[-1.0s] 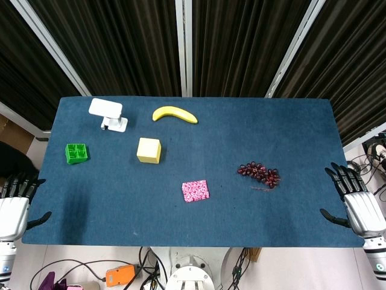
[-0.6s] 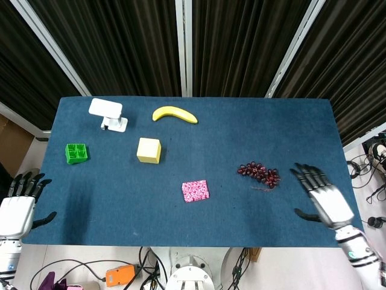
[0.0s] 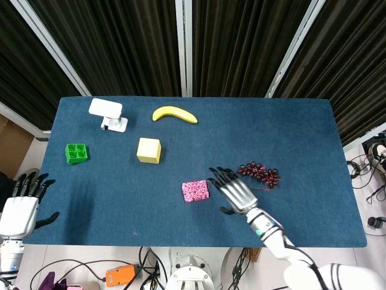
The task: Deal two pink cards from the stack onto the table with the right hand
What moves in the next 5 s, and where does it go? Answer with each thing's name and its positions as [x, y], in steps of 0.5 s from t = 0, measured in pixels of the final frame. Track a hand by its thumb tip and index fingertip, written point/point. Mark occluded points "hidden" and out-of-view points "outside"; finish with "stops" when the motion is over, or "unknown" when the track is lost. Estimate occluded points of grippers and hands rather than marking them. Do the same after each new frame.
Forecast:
pink patterned card: [195, 191] [195, 191] [195, 190] [195, 190] [195, 188] [214, 165] [222, 156] stops
right robot hand: [220, 208]/[207, 179] [200, 203]/[189, 180] [200, 201]/[191, 177] [198, 199]/[191, 177] [198, 197]/[191, 176] [217, 175]/[211, 153] [224, 167]/[220, 145] [220, 175]/[213, 152] [208, 191]/[197, 168] [201, 197]/[190, 175] [200, 197]/[190, 176]

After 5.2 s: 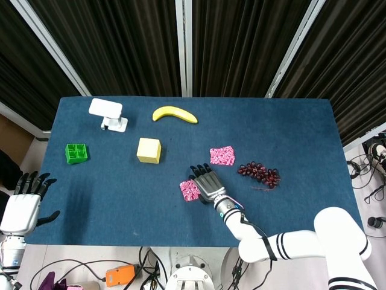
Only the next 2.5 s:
pink patterned card: [194, 189] [197, 186] [221, 190] [246, 196] stops
left robot hand: [60, 211]/[57, 180] [59, 211]/[56, 179] [63, 210]/[60, 178] [67, 209]/[65, 177] [65, 208]/[62, 176] [63, 207]/[59, 176]
right robot hand: [200, 197]/[190, 176] [202, 194]/[192, 174] [226, 198]/[216, 179] [252, 203]/[243, 184] [258, 198]/[246, 172] [302, 188]/[301, 156]

